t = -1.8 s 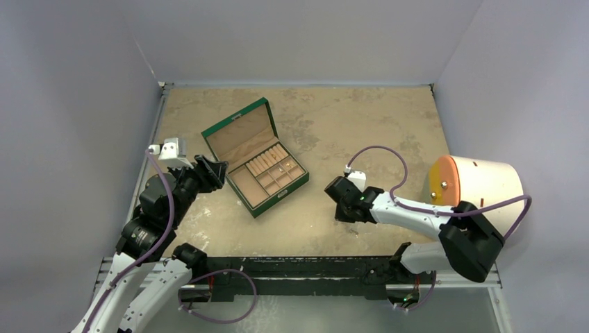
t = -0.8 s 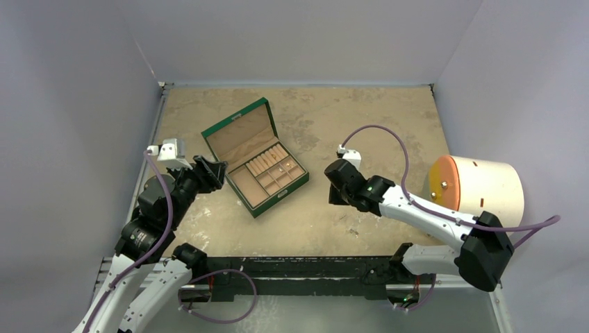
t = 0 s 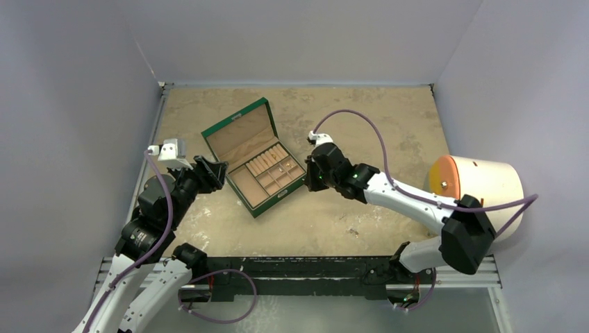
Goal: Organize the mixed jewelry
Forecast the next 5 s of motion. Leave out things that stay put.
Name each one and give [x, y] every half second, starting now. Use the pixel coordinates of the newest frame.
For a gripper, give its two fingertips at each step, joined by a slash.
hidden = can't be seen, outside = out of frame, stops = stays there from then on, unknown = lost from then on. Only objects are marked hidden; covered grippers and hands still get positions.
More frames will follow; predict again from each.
robot's right gripper: [305, 181]/[305, 181] [280, 183]/[280, 183] [274, 185]/[274, 185] [281, 180]/[284, 178] [327, 199]/[333, 199] [342, 214]/[350, 215] [343, 212]/[349, 214] [343, 210]/[346, 211] stops

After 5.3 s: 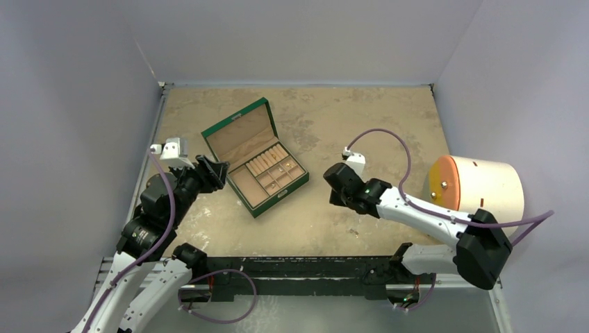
robot's right gripper: [335, 195]/[335, 195] [298, 169]/[298, 169] [273, 178]/[273, 178] [271, 184]/[271, 184] [277, 180]/[279, 179] [318, 197]/[325, 197] [345, 220]/[356, 222] [351, 227]/[364, 231] [348, 228]/[357, 230] [350, 229]/[351, 229] [343, 215]/[343, 215]

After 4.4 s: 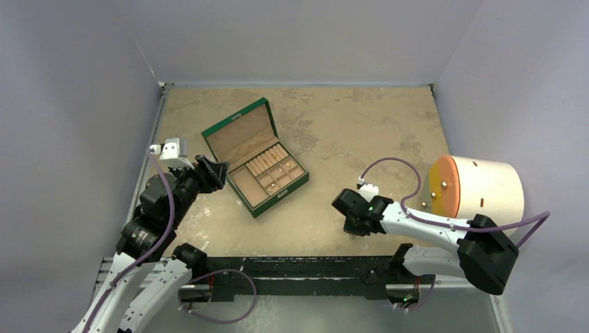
robot's left gripper: [212, 163]/[227, 162] [211, 163]/[227, 162] [211, 163]/[226, 162] [211, 163]/[226, 162] [211, 163]/[226, 162] [211, 163]/[226, 162] [211, 163]/[226, 161] [211, 155]/[227, 153] [216, 130]/[217, 130] [189, 117]/[190, 116] [207, 122]/[207, 121]
robot's right gripper: [349, 229]/[352, 229] [346, 221]/[346, 221] [325, 191]/[325, 191] [289, 166]/[289, 166] [279, 170]/[279, 170] [276, 170]/[278, 170] [276, 168]/[279, 168] [298, 161]/[301, 161] [323, 172]/[325, 172] [329, 175]/[330, 175] [332, 182]/[333, 181]

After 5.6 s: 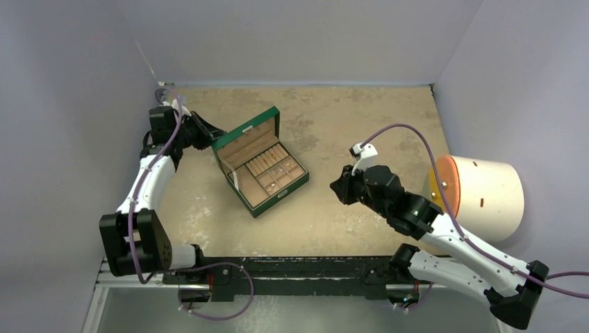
green jewelry box: [260, 162] [267, 176] [267, 176] [267, 176] [267, 176] [267, 176] [267, 176] [267, 176] [270, 174] [286, 165] [303, 157]
robot's left gripper: [226, 133]/[226, 133] [245, 162]/[245, 162] [237, 167]/[238, 167] [236, 171]/[237, 170] [237, 171]/[238, 170] [237, 171]/[238, 170] [228, 172]/[232, 171] [213, 188]/[229, 174] [233, 186]/[247, 172] [243, 173]/[256, 162] [266, 154]/[280, 145]
robot's right gripper: [331, 184]/[332, 183] [326, 177]/[327, 177] [297, 170]/[297, 170] [278, 178]/[278, 178] [278, 187]/[278, 187] [279, 187]/[279, 187] [283, 180]/[283, 180] [303, 184]/[306, 182] [316, 192]/[321, 190] [321, 196]/[331, 192] [322, 198]/[343, 191]

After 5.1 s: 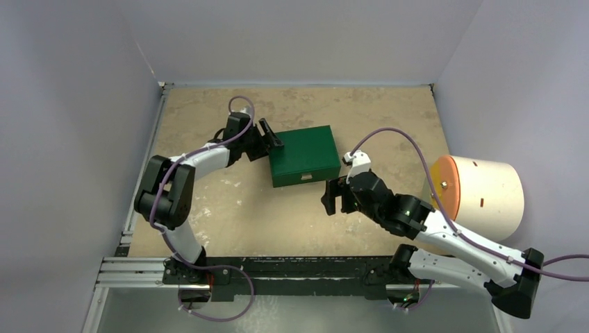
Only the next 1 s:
robot's left gripper: [268, 152]/[282, 144] [248, 140]/[267, 133] [227, 133]/[250, 128]
robot's right gripper: [323, 198]/[346, 191] [337, 184]/[364, 182] [347, 160]/[375, 161]

